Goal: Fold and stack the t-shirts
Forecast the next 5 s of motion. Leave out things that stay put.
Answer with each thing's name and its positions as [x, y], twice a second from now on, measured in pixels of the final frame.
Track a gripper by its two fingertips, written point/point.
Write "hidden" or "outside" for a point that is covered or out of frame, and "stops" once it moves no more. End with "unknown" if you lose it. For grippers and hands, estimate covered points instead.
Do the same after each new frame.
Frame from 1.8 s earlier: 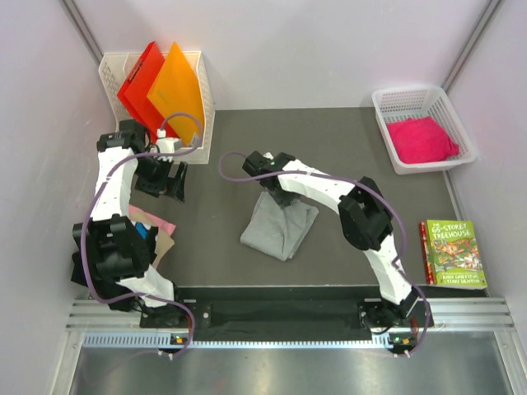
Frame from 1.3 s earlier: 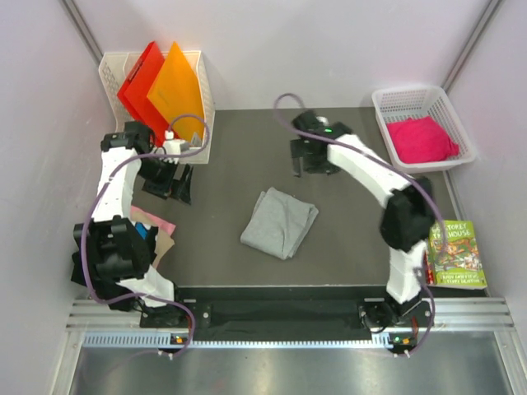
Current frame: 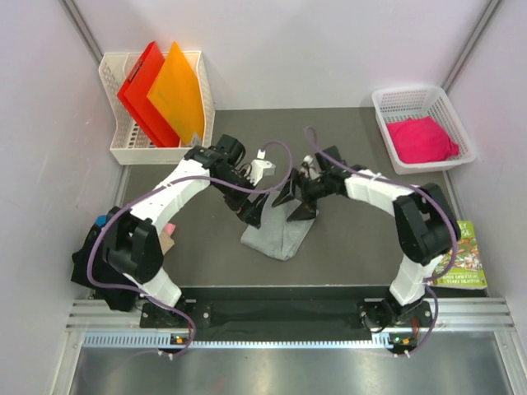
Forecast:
robot's left gripper: [247, 211]/[260, 226] [248, 211]/[263, 225] [262, 226]/[274, 242] [259, 234]/[272, 250] [270, 244]/[282, 259] [281, 210]/[294, 217] [233, 200]/[252, 202] [236, 200]/[255, 202] [240, 201]/[260, 204] [247, 205]/[267, 209] [249, 209]/[268, 215]
robot's right gripper: [273, 206]/[287, 220] [288, 209]/[302, 222] [292, 216]/[304, 226] [293, 216]/[305, 224] [291, 202]/[301, 210] [289, 196]/[300, 204] [298, 173]/[312, 179] [287, 225]/[301, 229] [281, 224]/[295, 229] [280, 228]/[292, 233] [277, 231]/[289, 236]

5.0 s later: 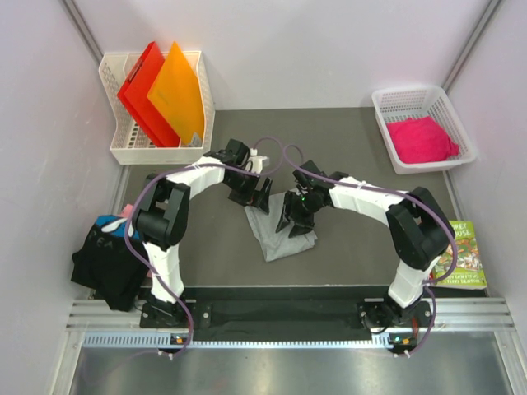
folded grey t-shirt: [281, 225] [281, 225] [282, 225] [239, 216] [195, 212] [166, 214] [142, 223] [133, 230] [117, 193] [107, 155] [122, 176]
robot's left gripper: [249, 209]/[268, 215] [257, 214]/[267, 217] [260, 220]/[261, 221] [221, 200]/[222, 201] [181, 203]/[182, 204] [143, 200]/[145, 201] [112, 220]/[115, 220] [111, 242]/[113, 242] [88, 165]/[91, 166] [30, 147]/[33, 147] [96, 186]/[99, 187]
robot's right gripper: [277, 231]/[288, 236] [278, 235]/[288, 239] [278, 236]/[288, 240] [285, 228]/[295, 232] [306, 234]/[315, 237] [314, 227]/[323, 229] [320, 234]/[329, 236] [323, 238]/[333, 240] [327, 252]/[336, 254] stops

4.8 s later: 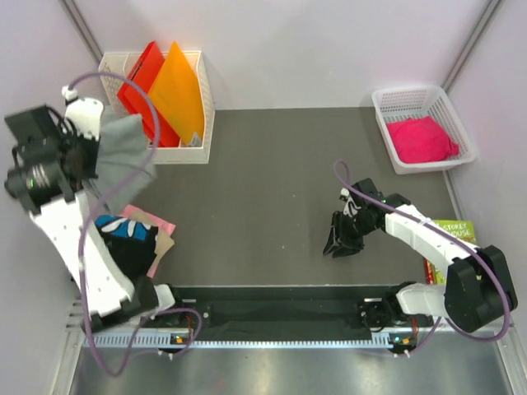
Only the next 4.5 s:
folded grey t-shirt: [119, 162] [125, 192] [132, 222] [134, 245] [123, 247] [112, 246] stops
robot's left gripper: [87, 160]/[89, 161] [113, 209]/[115, 210] [114, 225]/[116, 226] [113, 240]/[115, 241] [88, 260]/[91, 260] [77, 248]/[85, 247] [53, 218]/[87, 217] [127, 240]/[147, 245] [128, 209]/[147, 214] [185, 171]/[205, 177]
robot's right gripper: [325, 253]/[333, 255] [325, 254]/[333, 257] [326, 256]/[334, 258] [325, 251]/[332, 253] [326, 252]/[333, 253] [325, 250]/[331, 252] [323, 249]/[330, 251] [323, 249]/[330, 251] [324, 246]/[332, 248] [312, 202]/[330, 204]

